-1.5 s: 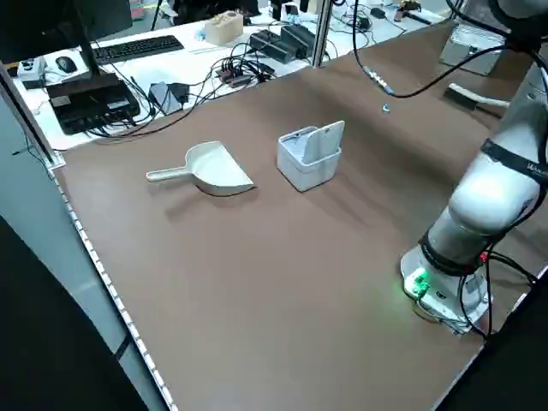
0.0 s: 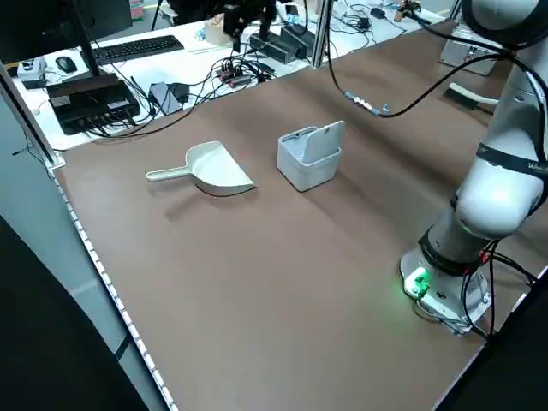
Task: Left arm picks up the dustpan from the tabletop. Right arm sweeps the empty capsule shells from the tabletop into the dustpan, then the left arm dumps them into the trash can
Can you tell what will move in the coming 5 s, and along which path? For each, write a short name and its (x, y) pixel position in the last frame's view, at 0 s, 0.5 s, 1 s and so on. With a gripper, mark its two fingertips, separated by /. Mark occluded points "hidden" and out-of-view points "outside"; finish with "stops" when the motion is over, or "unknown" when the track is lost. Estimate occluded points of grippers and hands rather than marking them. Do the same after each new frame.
white dustpan: (210, 171) (210, 171) (210, 171) (210, 171) (210, 171) (210, 171) (210, 171) (210, 171) (210, 171) (210, 170) (216, 145)
left gripper: (237, 49)/(264, 39) (214, 84)/(239, 70) (192, 120)/(214, 101) (181, 145)/(198, 126) (178, 163)/(188, 147) (175, 178)/(179, 164) (173, 182)/(175, 167) (170, 187)/(172, 170) (167, 188)/(169, 172) (165, 185)/(166, 173) (168, 155)/(170, 144)
right gripper: outside outside outside outside outside (500, 94)/(505, 80) (498, 100)/(503, 86) (496, 106)/(500, 93) (495, 109)/(499, 98) stops

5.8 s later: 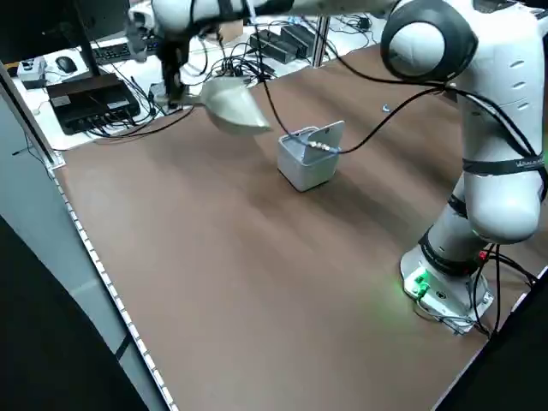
white dustpan: (224, 105) (277, 94) (317, 92) (336, 104) (355, 115) (362, 117) (365, 115) stops
white hand brush with black bristles: (474, 99) (474, 99) (471, 95) (464, 85) (457, 75) (447, 75) (436, 79) (426, 83) (418, 89) (410, 96) (405, 102)
left gripper: (174, 107)/(176, 98) (234, 89)/(239, 82) (281, 83)/(286, 77) (306, 93)/(309, 86) (331, 103)/(333, 95) (339, 106)/(340, 99) (340, 108)/(342, 100) stops
right gripper: (494, 107)/(497, 100) (492, 106)/(495, 100) (488, 102)/(490, 95) (479, 93)/(481, 86) (470, 83)/(472, 76) (459, 83)/(461, 76) (447, 86)/(449, 79) (435, 90)/(438, 83) (428, 97)/(431, 90) (421, 104)/(423, 97) (415, 110)/(418, 104)

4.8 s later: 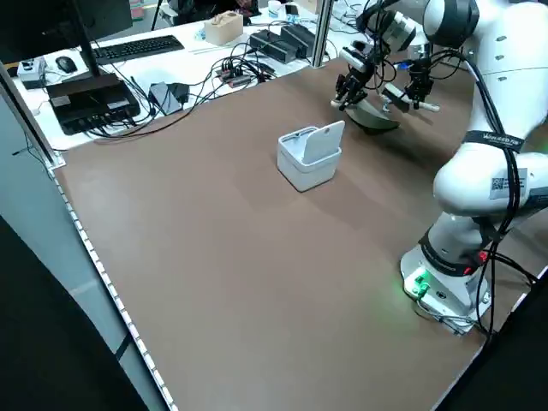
white hand brush with black bristles: (406, 100) (403, 104) (399, 107) (396, 111) (395, 112) (394, 113) (392, 114) (390, 113) (388, 113) stops
right gripper: (416, 109)/(419, 102) (413, 113)/(416, 106) (409, 116)/(413, 110) (406, 120)/(410, 114) (405, 123)/(409, 117) (404, 125)/(408, 119) (402, 127)/(407, 121) (399, 126)/(404, 121) (397, 126)/(402, 120) stops

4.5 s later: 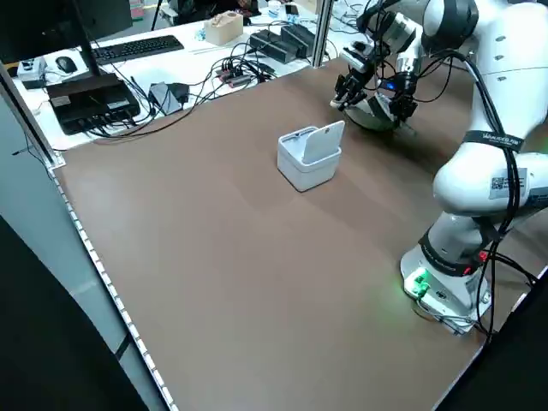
white dustpan: (367, 114) (367, 113) (367, 113) (366, 113) (365, 112) (364, 112) (362, 104) (360, 94) (359, 79) (359, 58) (356, 40)
white hand brush with black bristles: (388, 112) (385, 112) (383, 111) (387, 108) (391, 104) (395, 100) (396, 95) (396, 90) hidden hidden hidden
left gripper: (341, 110)/(342, 103) (340, 110)/(342, 103) (340, 110)/(342, 103) (339, 111)/(341, 103) (339, 111)/(341, 103) (338, 111)/(340, 103) (334, 105)/(336, 96) (330, 98)/(332, 90) (329, 86)/(330, 78) (330, 70)/(331, 62) (328, 59)/(329, 51)
right gripper: (396, 126)/(401, 120) (393, 125)/(398, 119) (391, 123)/(396, 118) (395, 119)/(400, 114) (400, 115)/(404, 109) (405, 110)/(409, 104) (406, 106)/(410, 100) (406, 103)/(411, 97) (413, 93)/(418, 87) (426, 79)/(430, 73) (438, 71)/(442, 65)

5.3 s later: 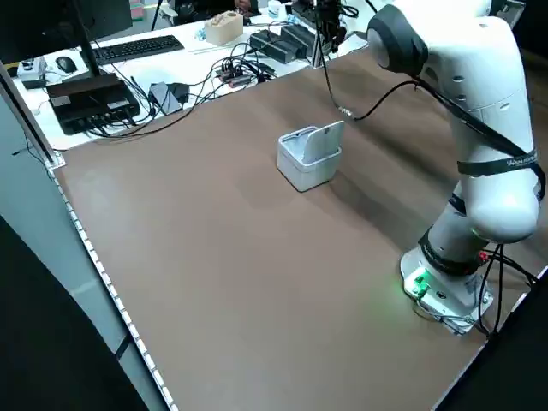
white dustpan: (353, 29) (348, 26) (343, 22) (329, 27) (310, 40) (291, 57) (277, 71) (267, 75) (260, 76) (262, 84) (265, 91)
left gripper: (325, 55)/(326, 46) (316, 56)/(317, 47) (306, 58)/(308, 48) (288, 62)/(289, 53) (265, 71)/(266, 62) (243, 88)/(244, 78) (228, 101)/(227, 91) (215, 103)/(215, 92) (206, 99)/(206, 88) stops
right gripper: (445, 70)/(450, 64) (456, 78)/(460, 72) (467, 85)/(470, 79) (476, 94)/(480, 88) (484, 102)/(487, 95) (488, 108)/(490, 100) (488, 111)/(493, 99) (490, 104)/(495, 90) (494, 88)/(499, 74) (502, 64)/(508, 50) outside

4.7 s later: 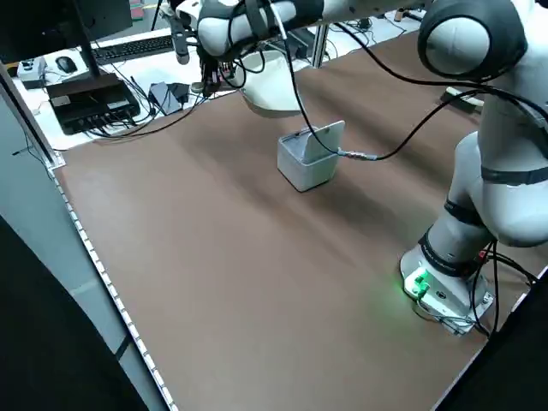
white dustpan: (263, 86) (266, 93) (268, 100) (271, 106) (270, 108) (272, 107) (275, 104) (278, 102) (281, 102) stops
left gripper: (205, 96)/(206, 86) (209, 96)/(210, 86) (212, 96)/(215, 86) (215, 96)/(219, 86) (218, 93)/(221, 83) (221, 87)/(225, 77) (225, 80)/(229, 70) (228, 74)/(233, 64) (232, 74)/(238, 64) (237, 74)/(242, 64) (238, 74)/(243, 64)

